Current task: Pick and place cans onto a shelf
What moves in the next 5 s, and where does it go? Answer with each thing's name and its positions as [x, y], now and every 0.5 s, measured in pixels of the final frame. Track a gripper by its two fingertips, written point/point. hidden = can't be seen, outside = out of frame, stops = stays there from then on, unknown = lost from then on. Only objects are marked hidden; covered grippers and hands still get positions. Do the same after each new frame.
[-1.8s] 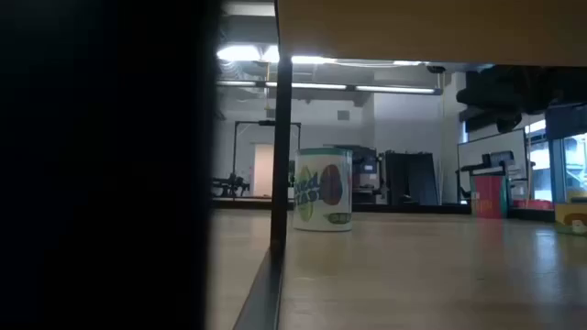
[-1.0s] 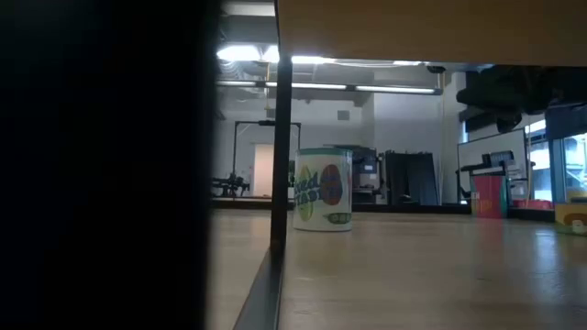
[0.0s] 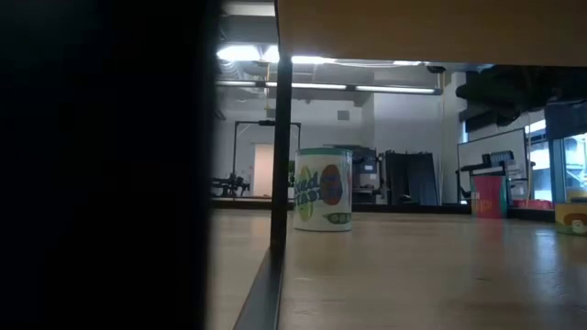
right gripper: [456, 93]/[463, 90] outside outside outside outside outside outside outside [455, 79]/[461, 78] [468, 122]/[477, 120] [474, 157]/[484, 155]

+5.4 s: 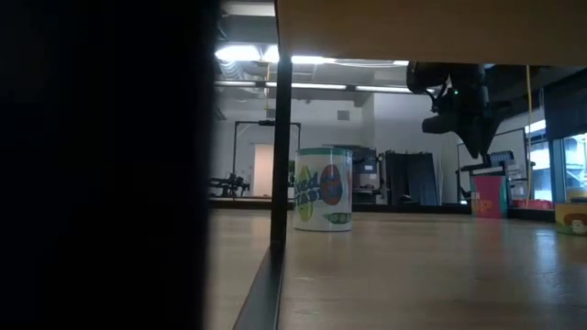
pink and green can: [489, 196] [489, 196] [489, 196] [488, 196] [489, 196] [491, 196] [486, 189] [462, 162] [422, 119] [402, 79] hidden
right gripper: [475, 159]/[484, 157] [476, 164]/[485, 161] [473, 176]/[483, 172] [474, 180]/[483, 176] [473, 182]/[480, 178] [473, 182]/[478, 179] [467, 175]/[471, 172] [445, 147]/[449, 145] [415, 103]/[418, 101] [400, 57]/[404, 56] outside

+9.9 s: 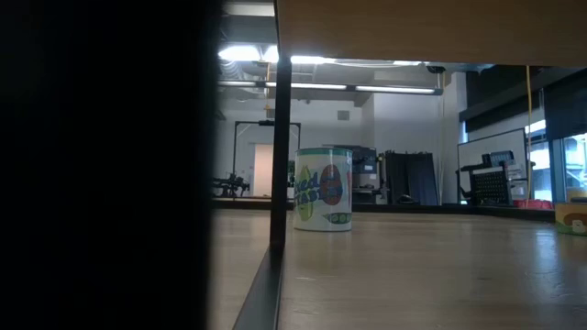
white mixed vegetables can: [323, 190] [323, 190] [323, 190] [323, 190] [323, 190] [323, 190] [323, 190] [323, 190] [332, 188] [334, 189] [337, 189]
left gripper: outside outside outside [234, 24]/[240, 16] [278, 98]/[284, 91] [305, 142]/[310, 134] [301, 150]/[312, 142] [301, 150]/[314, 143] [307, 155]/[320, 147] [319, 146]/[328, 137] [326, 137]/[335, 127]

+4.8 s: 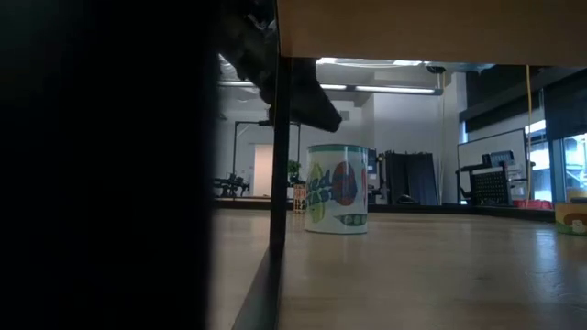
white mixed vegetables can: [337, 189] [337, 189] [337, 189] [336, 189] [333, 187] [320, 185] [308, 151] [324, 56] hidden hidden hidden
left gripper: [335, 131]/[340, 120] [313, 145]/[328, 138] [310, 148]/[326, 141] [309, 153]/[324, 146] [308, 155]/[324, 144] [304, 152]/[317, 143] [298, 118]/[308, 110] outside outside outside outside

